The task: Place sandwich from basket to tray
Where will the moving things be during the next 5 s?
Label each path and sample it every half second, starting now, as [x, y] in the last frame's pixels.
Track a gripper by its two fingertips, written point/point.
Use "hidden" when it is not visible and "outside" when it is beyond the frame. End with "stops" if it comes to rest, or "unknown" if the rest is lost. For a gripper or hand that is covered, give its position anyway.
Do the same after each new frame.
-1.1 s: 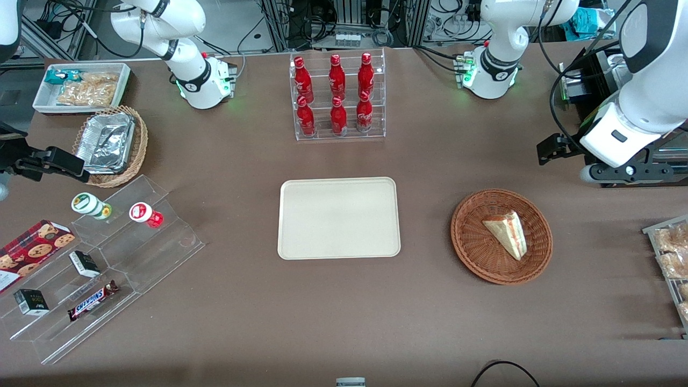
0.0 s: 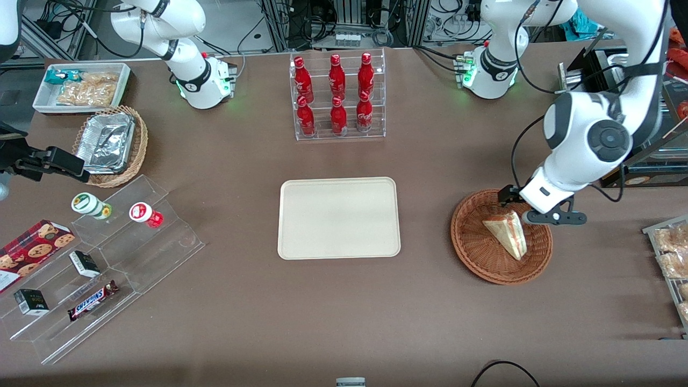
triangular sandwich: [507, 233] [507, 233] [507, 233] [507, 233] [505, 235] [492, 231] [434, 228] [381, 222] [351, 218] [344, 217] [340, 216]
gripper: [504, 205]/[537, 206] [502, 214]/[529, 204] [503, 230]/[524, 212] [497, 233]/[516, 215] [503, 229]/[510, 223] [493, 218]/[498, 216] [433, 217]/[438, 216] [381, 210]/[385, 209] [345, 202]/[349, 202] [339, 205]/[343, 205] [328, 206]/[347, 204]

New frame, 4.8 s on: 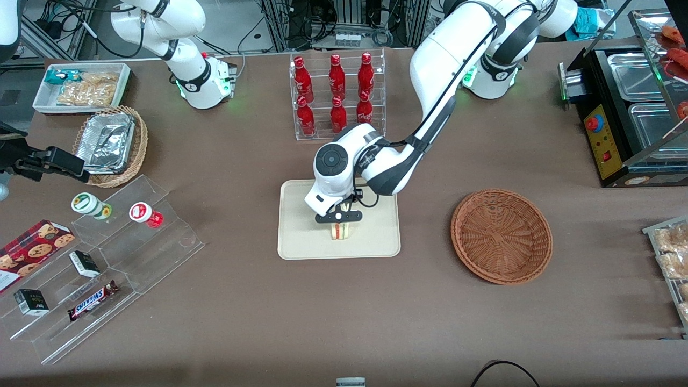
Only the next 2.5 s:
gripper: [335, 205]/[344, 204] [328, 204]/[358, 199] [369, 208]/[400, 199] [423, 210]/[456, 200] [474, 190]/[509, 182] [528, 160]/[567, 157]

